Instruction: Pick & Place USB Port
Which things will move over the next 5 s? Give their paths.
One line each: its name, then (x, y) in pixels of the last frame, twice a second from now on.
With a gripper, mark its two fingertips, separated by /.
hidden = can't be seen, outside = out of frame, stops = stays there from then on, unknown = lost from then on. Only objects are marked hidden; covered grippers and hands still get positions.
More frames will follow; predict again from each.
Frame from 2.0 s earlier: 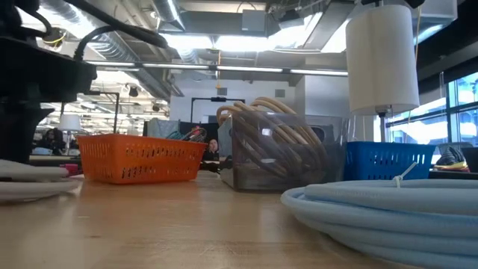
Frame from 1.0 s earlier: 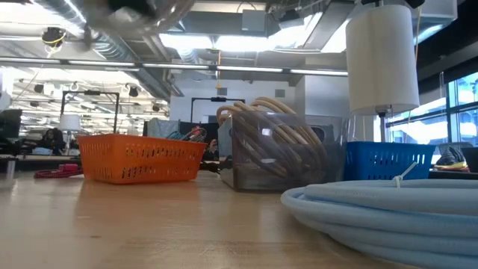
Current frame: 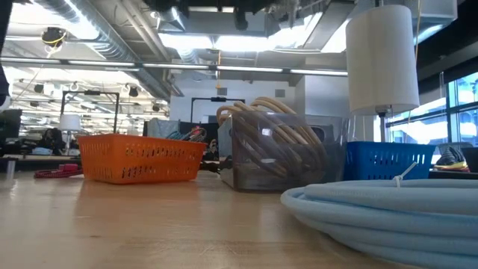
coiled cream USB cable: (282, 7) (286, 7) (288, 7) (288, 7) (311, 7) (323, 12) (314, 22) (288, 64) (288, 110) (300, 117) (312, 124)
translucent grey bin: (282, 152) (282, 152) (282, 152) (282, 152) (282, 152) (282, 152) (282, 152) (282, 152) (282, 152) (292, 152) (302, 152)
blue plastic basket: (385, 164) (385, 164) (385, 164) (385, 164) (385, 164) (385, 164) (385, 164) (385, 164) (385, 164) (394, 164) (404, 165)
robot's left gripper: outside outside outside outside (280, 4)/outside (253, 25)/(257, 17) (249, 42)/(250, 34) stops
robot's right gripper: outside outside outside outside outside outside outside (262, 11)/(262, 17) (251, 73)/(252, 79) (245, 99)/(248, 105) (242, 86)/(249, 105)

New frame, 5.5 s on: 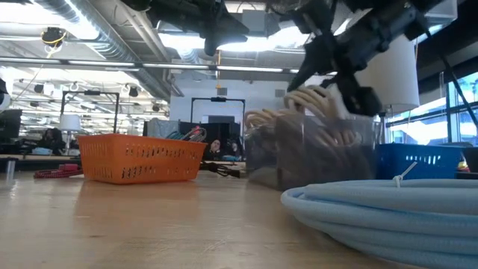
coiled cream USB cable: (324, 131) (325, 132) (325, 132) (325, 132) (325, 132) (325, 132) (317, 132) (297, 132) (282, 132) (277, 132) (277, 132)
translucent grey bin: (311, 152) (312, 152) (312, 152) (312, 152) (312, 152) (312, 152) (307, 152) (291, 152) (276, 152) (270, 152) (270, 152)
orange plastic basket: (140, 158) (140, 158) (140, 158) (140, 158) (140, 158) (140, 158) (140, 158) (140, 158) (144, 159) (150, 159) (156, 160)
blue plastic basket: (413, 165) (414, 165) (415, 165) (415, 165) (415, 165) (415, 165) (408, 165) (389, 165) (373, 164) (367, 164) (367, 164)
robot's left gripper: (247, 39)/(249, 32) (245, 45)/(246, 37) (155, 103)/(156, 100) (97, 155)/(97, 153) (101, 156)/(101, 154) (101, 156)/(100, 155) (100, 156)/(99, 155) (82, 154)/(80, 154) (103, 156)/(102, 153) (117, 164)/(119, 159) (75, 162)/(74, 162)
robot's right gripper: (287, 92)/(296, 105) (329, 86)/(339, 97) (412, 119)/(423, 122) (451, 133)/(459, 132) (458, 134)/(458, 134) (445, 156)/(445, 156) (428, 166)/(429, 166) (411, 168)/(411, 168) (397, 169)/(397, 169) (391, 167)/(391, 167) (419, 170)/(419, 170)

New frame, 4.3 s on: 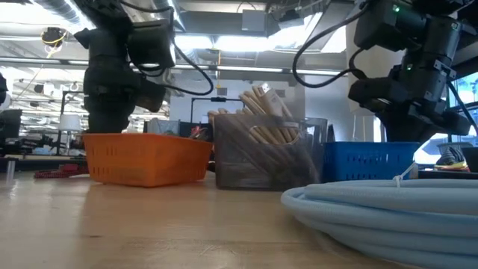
orange plastic basket: (148, 159) (154, 160) (158, 160) stops
robot's left gripper: (111, 161)/(111, 157) (104, 167)/(104, 163) (97, 144)/(100, 143) (154, 104)/(160, 98) (162, 100)/(167, 95) (172, 92)/(177, 85) (187, 75)/(192, 65) stops
robot's right gripper: (393, 167)/(393, 167) (397, 169)/(397, 169) (463, 150)/(463, 150) outside outside outside outside outside outside outside outside

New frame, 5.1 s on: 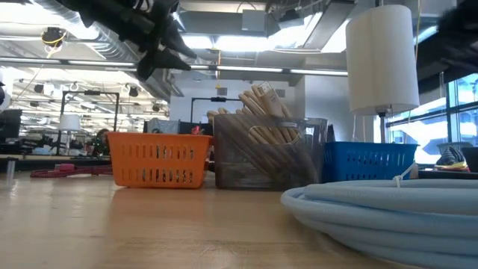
small dark coiled cable: (456, 58) (338, 12) hidden hidden hidden hidden hidden hidden hidden hidden (171, 51)
robot's left gripper: (191, 69)/(195, 59) (207, 30)/(208, 18) outside outside outside outside outside outside outside outside (211, 29)/(211, 29)
robot's right gripper: outside (320, 0)/(321, 1) outside outside outside outside outside outside outside outside outside

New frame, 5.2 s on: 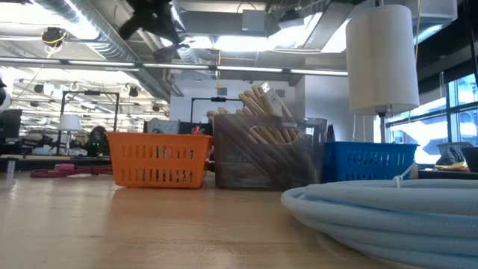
small dark coiled cable: (171, 51) (185, 78) (181, 113) (162, 143) (164, 146) stops
bundled black USB cable: (217, 169) (217, 169) (217, 169) (217, 169) (217, 169) (217, 169) (217, 169) (217, 169) (215, 168) (210, 166) (198, 130)
robot's left gripper: (179, 44)/(180, 44) (198, 41)/(198, 41) (193, 107)/(193, 107) (159, 132)/(160, 132) (167, 134)/(169, 133) (164, 123)/(182, 116) (178, 91)/(185, 84) (177, 114)/(176, 109) (181, 148)/(181, 144) (180, 167)/(180, 166) (179, 136)/(179, 136)
robot's right gripper: outside/(352, 3) outside/(373, 5) outside/(376, 5) (374, 0)/(376, 6) (374, 0)/(376, 6) (374, 0)/(376, 6) outside/(373, 4) outside/(365, 4) (344, 3)/(350, 10) stops

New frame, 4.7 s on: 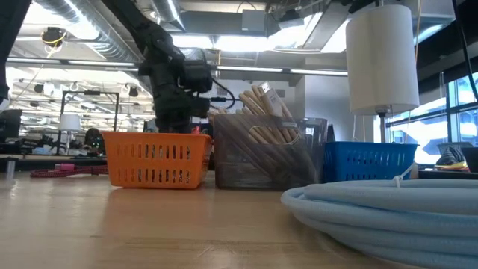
bundled black USB cable: (208, 165) (193, 111) hidden hidden (285, 5) hidden hidden hidden (302, 3) (328, 16) (342, 69)
robot's left gripper: (182, 161)/(182, 161) (186, 108)/(186, 108) outside outside outside outside outside outside outside (246, 32)/(247, 22) (242, 43)/(244, 34)
robot's right gripper: (342, 5)/(349, 12) (342, 5)/(349, 12) outside outside outside outside outside outside outside (363, 13)/(363, 13) (354, 90)/(355, 90)

